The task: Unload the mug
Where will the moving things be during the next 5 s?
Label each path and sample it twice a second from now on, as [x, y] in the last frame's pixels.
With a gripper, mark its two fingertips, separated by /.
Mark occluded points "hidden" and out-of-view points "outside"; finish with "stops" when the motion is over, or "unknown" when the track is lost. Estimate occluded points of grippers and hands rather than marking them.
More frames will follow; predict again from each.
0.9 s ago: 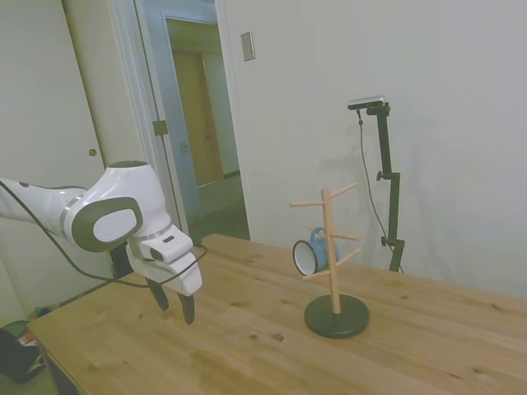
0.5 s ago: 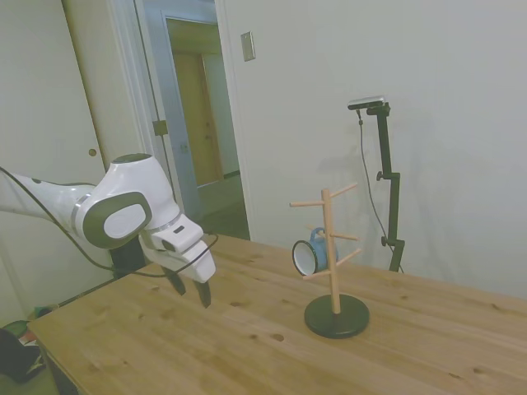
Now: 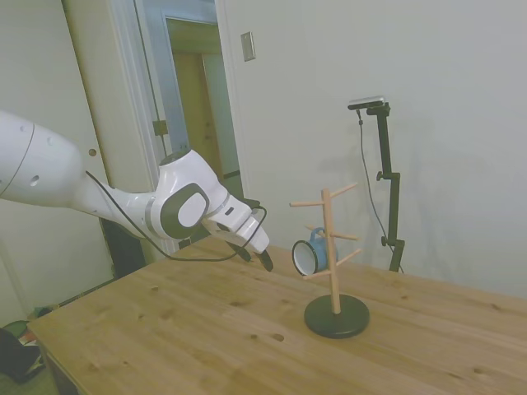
blue enamel mug: [315, 255] [316, 255] [316, 255] [316, 253] [310, 254] [313, 254] [316, 254] [312, 253] [308, 247] [301, 241] [286, 236]
gripper: [268, 268]/[247, 260] [281, 258]/[262, 250] [294, 250]/[277, 242] [322, 252]/[305, 244] [325, 254]/[308, 246] [319, 254]/[307, 248] [313, 252]/[307, 249] [307, 252]/[307, 252] [304, 244]/[304, 244] [295, 237]/[295, 237] [283, 233]/[283, 233]

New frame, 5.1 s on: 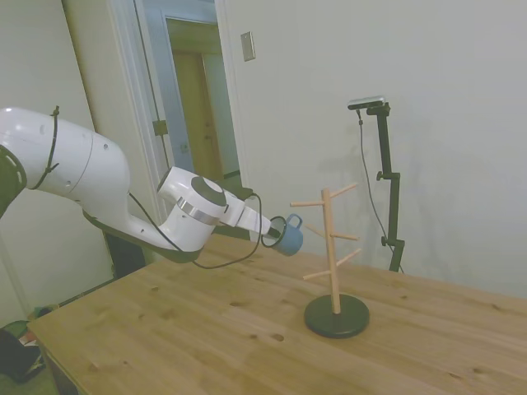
blue enamel mug: [283, 235] [239, 246] [221, 260] [231, 279] [241, 299] [246, 312] [247, 318] stops
gripper: [277, 233]/[277, 233] [229, 246]/[229, 246] [215, 243]/[215, 243] [219, 275]/[219, 275] [232, 297]/[232, 297] [236, 308]/[236, 308] [238, 313]/[238, 313] [237, 316]/[237, 316] [236, 316]/[233, 315] [233, 293]/[221, 289] [196, 276]/[174, 270]

